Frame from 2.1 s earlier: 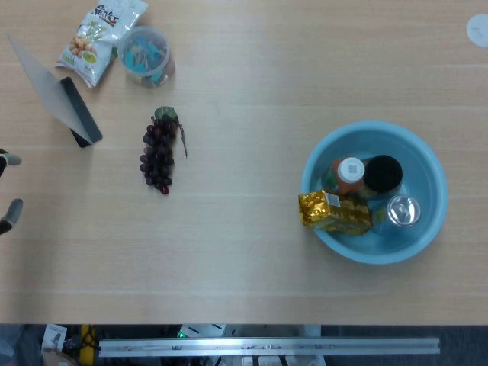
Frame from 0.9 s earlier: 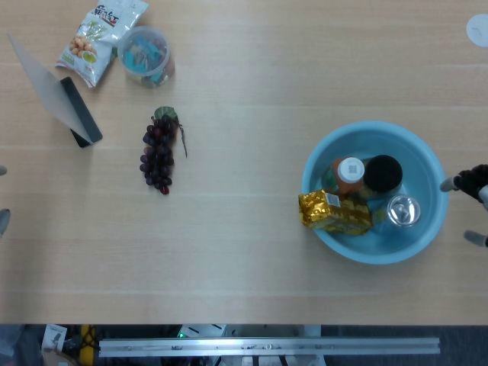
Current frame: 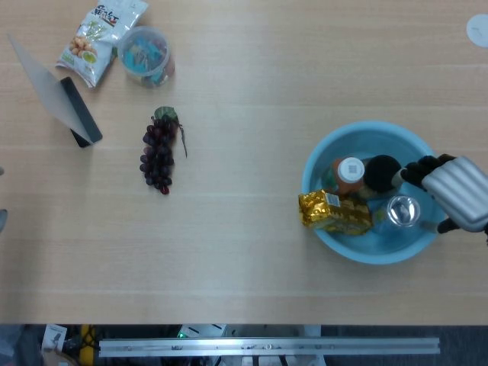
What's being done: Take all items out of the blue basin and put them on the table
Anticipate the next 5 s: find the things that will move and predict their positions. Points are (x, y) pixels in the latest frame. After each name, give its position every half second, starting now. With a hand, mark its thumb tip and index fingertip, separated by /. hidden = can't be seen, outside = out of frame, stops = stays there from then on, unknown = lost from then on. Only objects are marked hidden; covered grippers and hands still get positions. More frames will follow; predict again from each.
blue drink can: (394, 214) (394, 214) (392, 212) (395, 207) (423, 167) (447, 123) (438, 92) (395, 83) (372, 84) (375, 85) (375, 79)
glass jar with black lid: (377, 178) (377, 178) (377, 178) (376, 177) (373, 164) stops
left robot hand: (4, 211)/(2, 171) (3, 211)/(1, 171) (2, 212)/(0, 172) (1, 213)/(0, 173) (6, 210)/(5, 169) (13, 207)/(13, 167) (18, 206)/(19, 166) (18, 208)/(19, 169) (14, 211)/(14, 172) stops
right robot hand: (422, 224)/(395, 182) (408, 228)/(382, 191) (405, 226)/(383, 192) (407, 222)/(385, 187) (440, 186)/(424, 144) (462, 140)/(453, 96) (450, 106)/(443, 65) (406, 95)/(397, 56) (380, 95)/(371, 58) (382, 95)/(374, 59) (385, 92)/(371, 40)

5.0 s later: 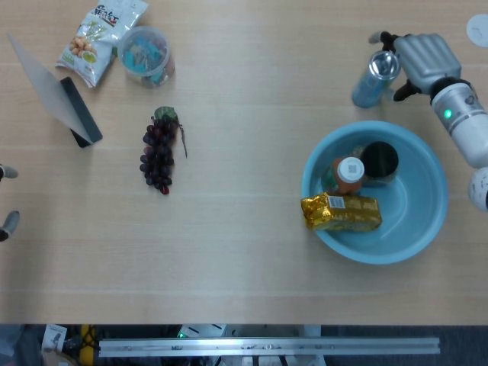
orange bottle with white cap: (342, 178) (342, 178) (342, 178) (342, 178) (342, 178) (342, 178) (343, 178) (343, 178) (340, 175) (356, 158) (410, 126)
left robot hand: (15, 213)/(16, 174) (18, 211)/(19, 171) (13, 215)/(14, 175) (8, 219)/(8, 179) (10, 219)/(10, 179) (6, 221)/(5, 181) (6, 220)/(6, 181) (5, 221)/(5, 182) (4, 222)/(3, 182) (8, 221)/(8, 182) (17, 219)/(18, 180)
right robot hand: (385, 92)/(371, 40) (385, 95)/(367, 24) (379, 157)/(341, 89) (380, 197)/(329, 134) (365, 197)/(315, 139) (362, 195)/(318, 148) (361, 194)/(327, 156) (360, 192)/(332, 157) (356, 189)/(330, 153) (373, 175)/(349, 135) (430, 148)/(413, 100)

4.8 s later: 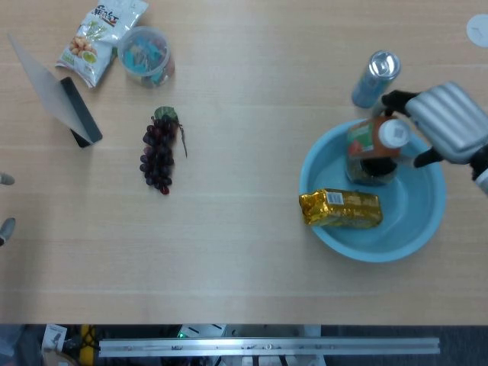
orange bottle with white cap: (377, 138) (459, 108) (457, 125) (456, 133) (458, 135) (457, 131) stops
gold foil biscuit pack: (340, 208) (340, 208) (340, 208) (340, 208) (340, 208) (340, 208) (340, 208) (340, 208) (340, 208) (341, 208) (351, 194)
left robot hand: (11, 220)/(12, 181) (24, 218)/(27, 178) (28, 220)/(30, 180) (30, 221)/(33, 182) (30, 223)/(34, 184) (27, 223)/(29, 183) (29, 223)/(31, 183) (18, 226)/(20, 187) (12, 229)/(13, 189) (7, 231)/(6, 192) (7, 230)/(6, 190)
right robot hand: (396, 159)/(375, 114) (480, 132)/(470, 80) (474, 143)/(466, 97) (470, 146)/(462, 105) (472, 146)/(463, 107) (482, 133)/(468, 74) (436, 178)/(404, 108) (382, 213)/(334, 149) (357, 224)/(307, 169) (341, 221)/(311, 185) (347, 203)/(326, 168)

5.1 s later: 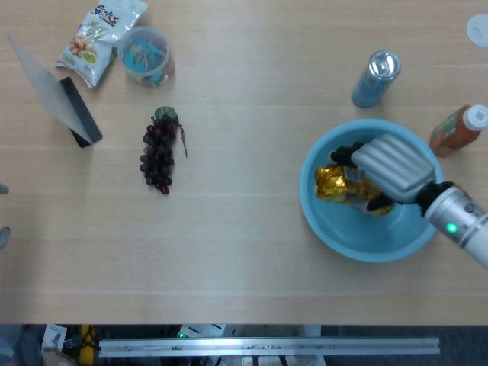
gold foil biscuit pack: (353, 190) (366, 143) (322, 102) (283, 85) (246, 103) stops
left robot hand: (7, 230)/(6, 190) (19, 227)/(21, 188) (7, 230)/(7, 190) (3, 233)/(2, 193) (3, 227)/(2, 187) (4, 214)/(1, 174) (4, 222)/(1, 182) (5, 224)/(3, 185) stops
right robot hand: (349, 199)/(329, 162) (361, 158)/(341, 115) (318, 114)/(301, 71) (278, 95)/(261, 54) (274, 103)/(244, 34) (298, 127)/(255, 66) (393, 170)/(349, 114) (398, 176)/(361, 127) (393, 175)/(355, 129) (390, 178)/(356, 134) (388, 178)/(359, 139)

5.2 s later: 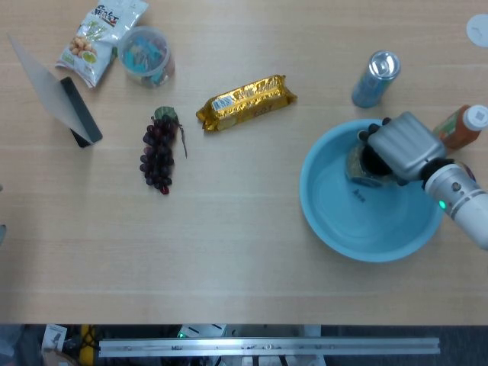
glass jar with black lid: (372, 163) (370, 164) (367, 164) (349, 161) (311, 152) (266, 140) (253, 146) (250, 148) stops
left robot hand: (3, 227)/(1, 188) (2, 229)/(0, 190) (3, 229)/(1, 189) (3, 228)/(1, 189) outside outside outside outside outside (4, 199)/(2, 159) (9, 204)/(8, 164)
right robot hand: (388, 178)/(360, 140) (385, 179)/(357, 142) (383, 179)/(356, 141) (369, 176)/(341, 137) (334, 166)/(305, 126) (288, 152)/(260, 111) (269, 156)/(242, 122) (266, 149)/(230, 102) (342, 118)/(310, 54) outside outside

